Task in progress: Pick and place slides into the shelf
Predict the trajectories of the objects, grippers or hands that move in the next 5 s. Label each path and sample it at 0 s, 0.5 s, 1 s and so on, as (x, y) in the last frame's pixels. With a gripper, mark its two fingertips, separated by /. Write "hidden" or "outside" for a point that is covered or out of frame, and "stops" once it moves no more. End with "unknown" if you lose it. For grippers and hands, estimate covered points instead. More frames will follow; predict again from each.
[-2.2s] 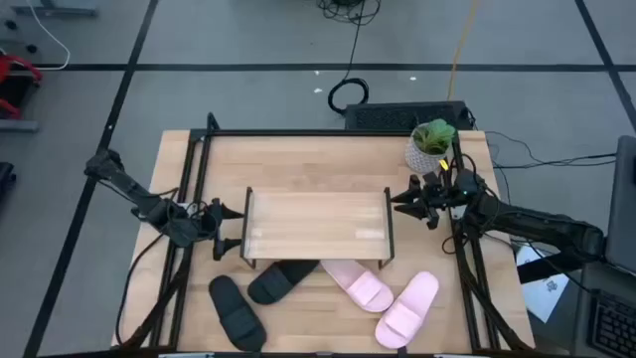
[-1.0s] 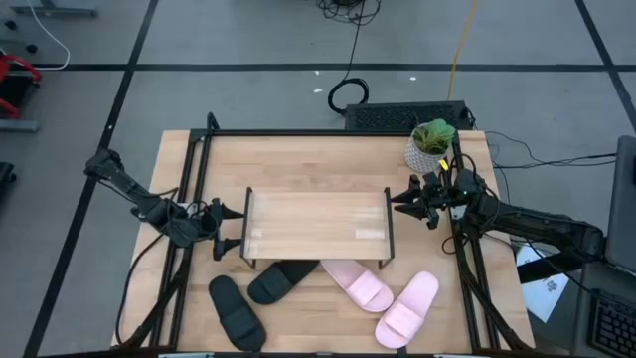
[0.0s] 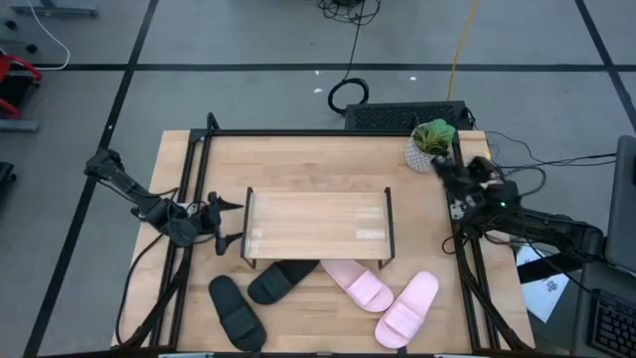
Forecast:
robot's left gripper: (244, 208)/(248, 233) (242, 203)/(249, 228) (244, 209)/(248, 234) (230, 209)/(232, 233) (225, 253)/(221, 263) (217, 293)/(212, 303) (222, 303)/(219, 318) (230, 302)/(230, 318) (233, 313)/(230, 326) (230, 305)/(233, 318) (226, 299)/(233, 313)
robot's right gripper: (441, 172)/(435, 164) (455, 164)/(449, 155) (454, 164)/(449, 155) (451, 162)/(446, 154) (449, 164)/(444, 155) (446, 164)/(440, 155) (445, 164)/(440, 156) (445, 164)/(440, 156) (445, 164)/(440, 156) (444, 164)/(438, 156) (439, 164)/(434, 156)

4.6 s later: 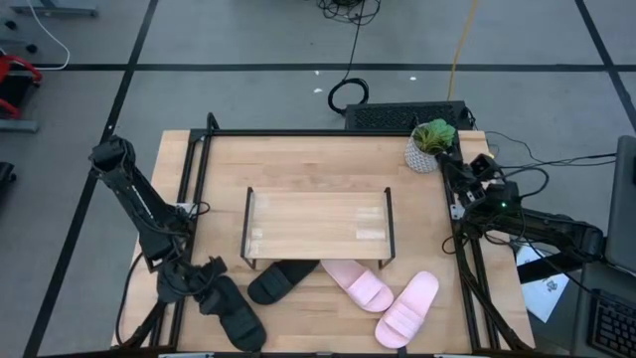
black slide sandal: (237, 313) (237, 313) (237, 313) (237, 313) (232, 320) (227, 332) (255, 330) (296, 226) (325, 150) (347, 140) (351, 144)
robot's left gripper: (228, 301)/(233, 315) (227, 300)/(235, 315) (232, 312)/(240, 327) (233, 316)/(238, 327) (235, 324)/(235, 325) (225, 350)/(225, 350) (267, 339)/(267, 339) (306, 217)/(306, 217) (326, 140)/(326, 140) (350, 140)/(350, 140) (352, 142)/(352, 142)
robot's right gripper: (441, 164)/(436, 156) (439, 164)/(434, 156) (438, 164)/(434, 156) (435, 164)/(430, 156) (435, 164)/(430, 156) (435, 164)/(430, 156) (437, 161)/(433, 153) (442, 158)/(437, 151) (439, 154)/(435, 145) (416, 155)/(412, 148) (407, 152)/(399, 138)

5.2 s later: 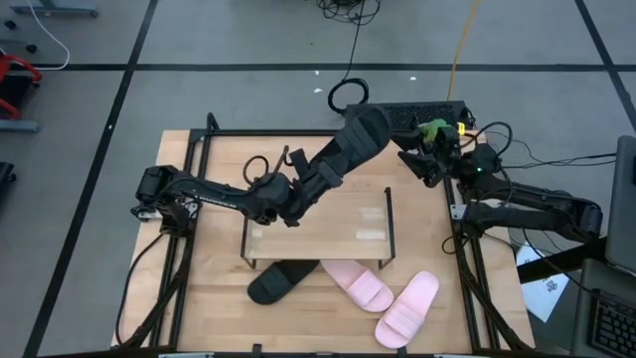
black slide sandal: (351, 146) (352, 151) (353, 156) (353, 154) (355, 152) (359, 152) (362, 144) (369, 159) (376, 179) (380, 195) (372, 200)
robot's left gripper: (353, 146)/(353, 146) (355, 150)/(355, 150) (356, 154)/(356, 154) (357, 155)/(357, 155) (361, 156)/(361, 156) (367, 166)/(368, 166) (373, 183)/(374, 186) (364, 196)/(366, 202) (350, 188)/(354, 194) stops
robot's right gripper: (397, 151)/(390, 135) (396, 150)/(388, 135) (388, 147)/(382, 133) (382, 142)/(377, 132) (383, 136)/(383, 135) (388, 135)/(387, 134) (394, 128)/(393, 127) (395, 131)/(394, 131) (399, 147)/(397, 147) (386, 156)/(385, 156) (373, 164)/(372, 164)

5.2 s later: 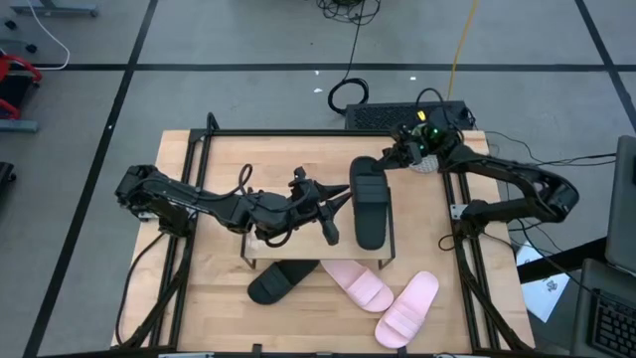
black slide sandal: (370, 202) (365, 212) (364, 214) (367, 217) (369, 218) stops
robot's right gripper: (372, 166)/(371, 166) (365, 177)/(365, 178) (366, 179)/(366, 179) (368, 184)/(368, 184) (370, 184)/(370, 184) (375, 186)/(375, 186) (374, 187)/(374, 187) (375, 188)/(376, 188) (376, 189)/(376, 188) (375, 189)/(377, 188) (376, 184)/(378, 182)

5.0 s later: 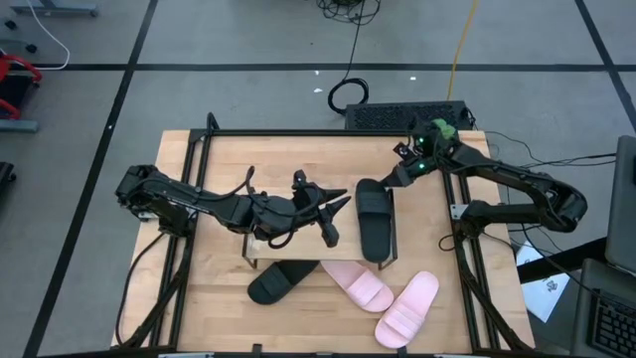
robot's left gripper: (347, 191)/(351, 196) (342, 187)/(345, 193) (316, 215)/(318, 221) (294, 251)/(297, 256) (273, 242)/(277, 246) (263, 221)/(266, 226) (250, 225)/(252, 231) (248, 284)/(249, 290) (250, 303)/(252, 309) (250, 307)/(252, 313) (262, 295)/(265, 301)
robot's right gripper: (376, 184)/(378, 182) (379, 174)/(382, 173) (376, 148)/(376, 148) (397, 130)/(389, 128) (431, 191)/(417, 185) (427, 210)/(414, 202) (409, 261)/(398, 249) (396, 267)/(387, 252) (394, 265)/(385, 250) (396, 265)/(387, 250) (407, 257)/(397, 243)

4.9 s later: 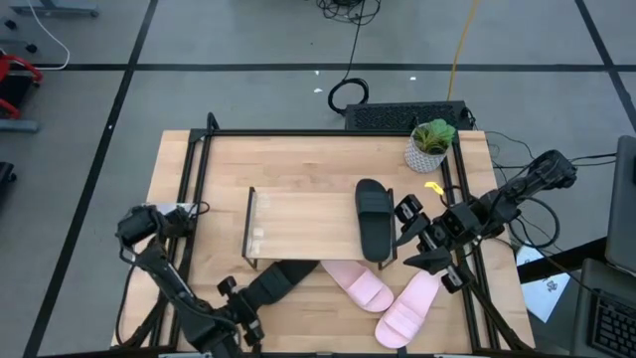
robot's left gripper: (259, 297)/(262, 302) (262, 294)/(263, 300) (264, 292)/(264, 297) (267, 288)/(267, 293) (267, 286)/(266, 291) (267, 285)/(266, 290) (271, 281)/(271, 286) (276, 279)/(276, 284) (273, 288)/(273, 288) (270, 293)/(270, 293) (269, 294)/(269, 294)
robot's right gripper: (404, 259)/(394, 245) (401, 259)/(392, 245) (393, 259)/(385, 245) (393, 259)/(385, 245) (387, 260)/(380, 246) (379, 265)/(372, 251) (376, 260)/(371, 246) (376, 260)/(371, 246) (375, 258)/(370, 243) stops

